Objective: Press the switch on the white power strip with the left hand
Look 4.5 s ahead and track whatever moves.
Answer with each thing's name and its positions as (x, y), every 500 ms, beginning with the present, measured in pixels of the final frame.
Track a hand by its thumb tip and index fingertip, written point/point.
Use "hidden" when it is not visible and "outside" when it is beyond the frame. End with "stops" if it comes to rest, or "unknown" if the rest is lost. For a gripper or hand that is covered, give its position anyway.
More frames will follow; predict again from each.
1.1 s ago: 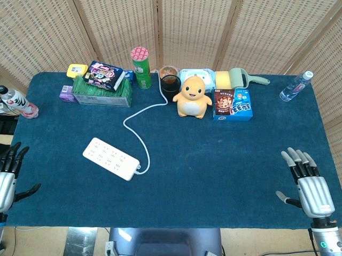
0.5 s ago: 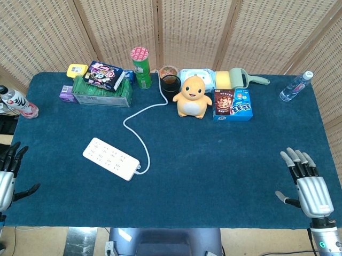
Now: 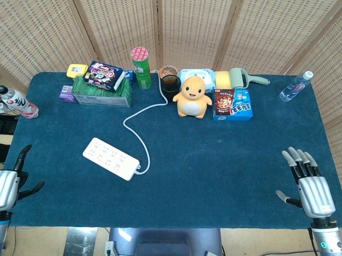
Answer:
left robot hand: (44, 182)/(31, 145) (60, 178)/(61, 152) (86, 180)/(95, 163) (104, 178)/(113, 167) (116, 176)/(124, 166) (119, 175)/(127, 167) (119, 175)/(126, 167) (118, 174)/(125, 166) (115, 172)/(122, 162) (92, 178)/(93, 145)

